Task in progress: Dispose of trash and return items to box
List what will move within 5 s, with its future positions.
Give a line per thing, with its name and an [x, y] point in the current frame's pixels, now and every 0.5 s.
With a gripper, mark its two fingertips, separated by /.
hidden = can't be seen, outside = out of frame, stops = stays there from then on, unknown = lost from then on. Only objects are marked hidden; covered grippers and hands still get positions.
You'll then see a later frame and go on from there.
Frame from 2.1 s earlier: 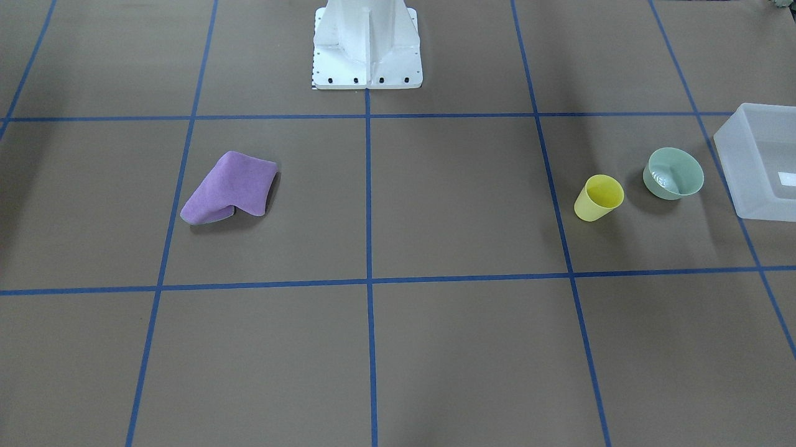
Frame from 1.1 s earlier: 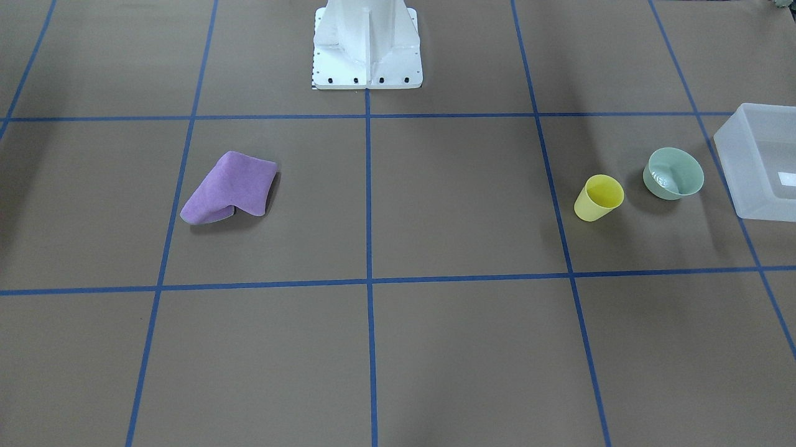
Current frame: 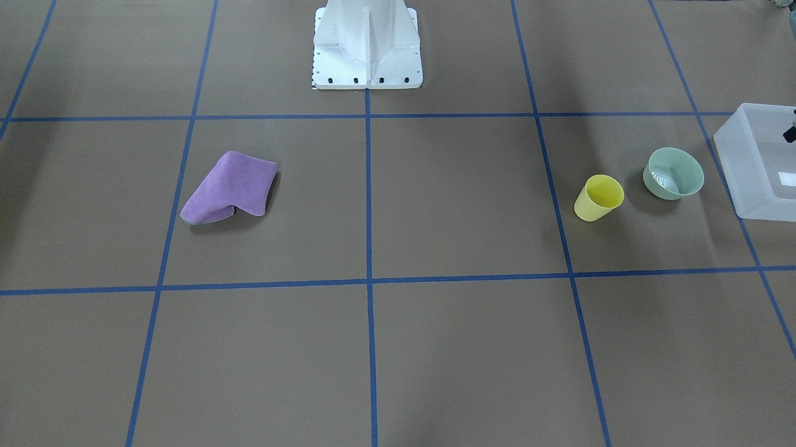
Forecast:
pale green bowl: [673, 174] [673, 174] [673, 174] [673, 174] [673, 174] [673, 174] [668, 171] [662, 168] [676, 161] [703, 151] hidden
robot's left gripper: outside/[786, 141] outside/[785, 141] outside/[762, 154] [750, 181]/[707, 176] [716, 181]/[675, 177] [721, 181]/[682, 174] [712, 186]/[679, 180] [692, 184]/[688, 183] [687, 169]/[685, 168] [749, 159]/[748, 159] outside

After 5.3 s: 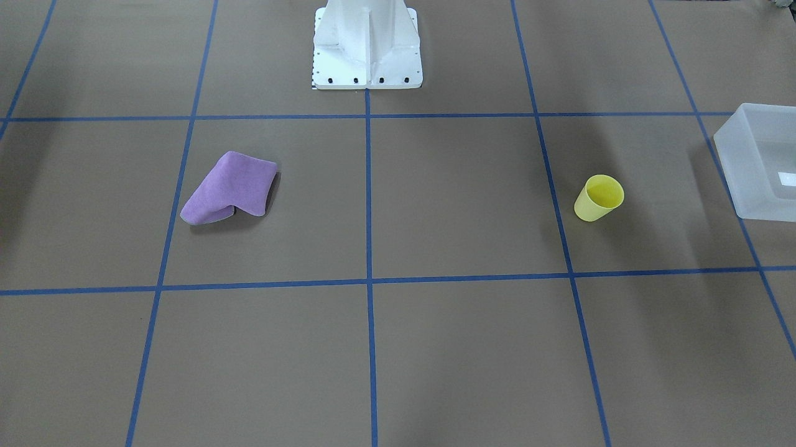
robot's left gripper: outside outside outside outside outside outside outside outside outside [781, 172]/[740, 169] [665, 197]/[627, 195]

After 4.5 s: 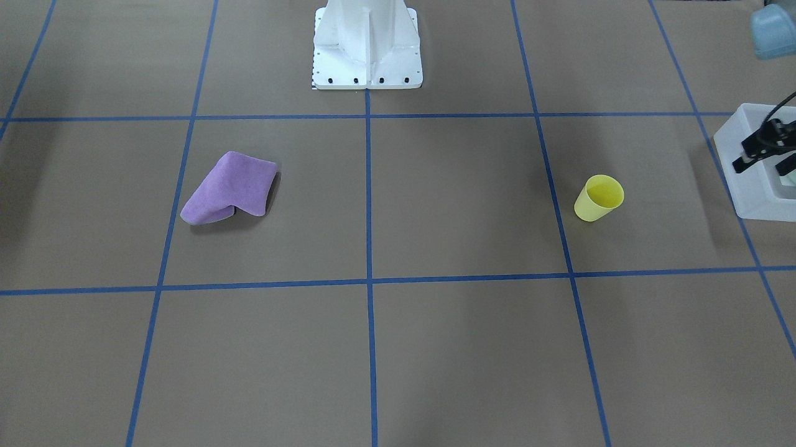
yellow cup: [598, 197] [598, 197] [598, 197] [598, 197] [597, 194] [595, 191] [634, 185] [735, 175] [792, 169] hidden hidden
robot's left gripper: [785, 171]/[744, 168] [666, 196]/[629, 195] [647, 203]/[611, 200] [645, 198]/[612, 194] [631, 197]/[603, 193] [612, 196]/[611, 196] [641, 184]/[640, 184] [767, 175]/[766, 175] outside outside outside

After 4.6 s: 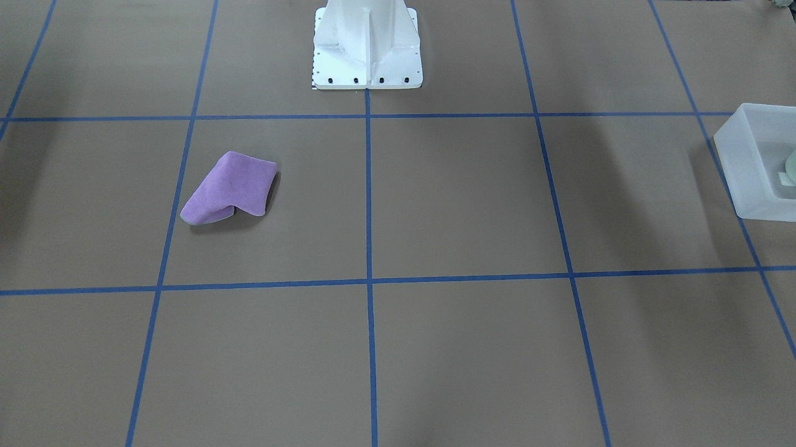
robot's left gripper: outside outside outside outside outside outside/[789, 163] outside/[775, 147] [736, 146]/[693, 143] [708, 154]/[664, 150] stops
robot's right gripper: outside outside outside outside outside outside outside [18, 182]/outside [139, 178]/[99, 185] [238, 182]/[200, 181] [257, 178]/[221, 174]

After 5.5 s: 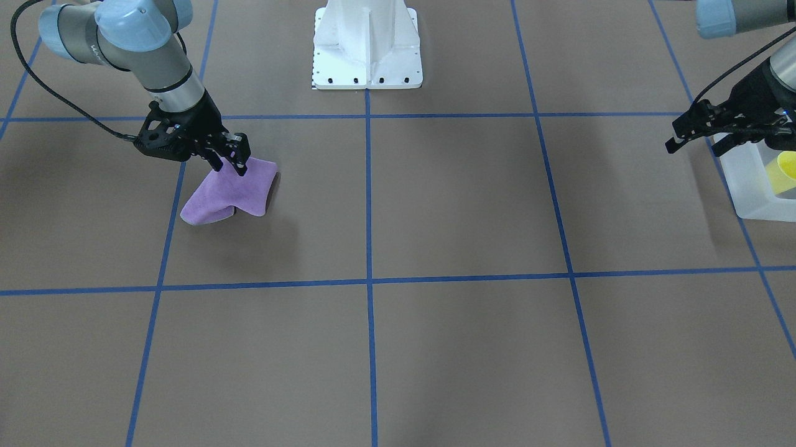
robot's left gripper: [710, 155]/[666, 151] [711, 154]/[668, 151] [713, 155]/[669, 152] [714, 153]/[671, 151] [714, 152]/[671, 150] [714, 154]/[671, 152] [714, 154]/[672, 152] [717, 155]/[674, 153] [732, 158]/[686, 155] [774, 152]/[725, 144] outside/[781, 139]
robot's right gripper: [249, 174]/[223, 169] [243, 166]/[240, 166] [206, 156]/[206, 156] [49, 150]/[48, 149] outside outside outside outside outside outside outside

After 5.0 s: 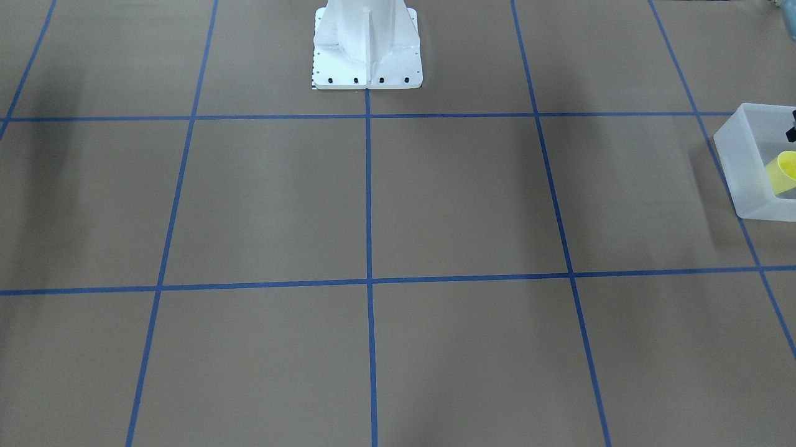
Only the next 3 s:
robot's left gripper: outside/[785, 139] outside stops

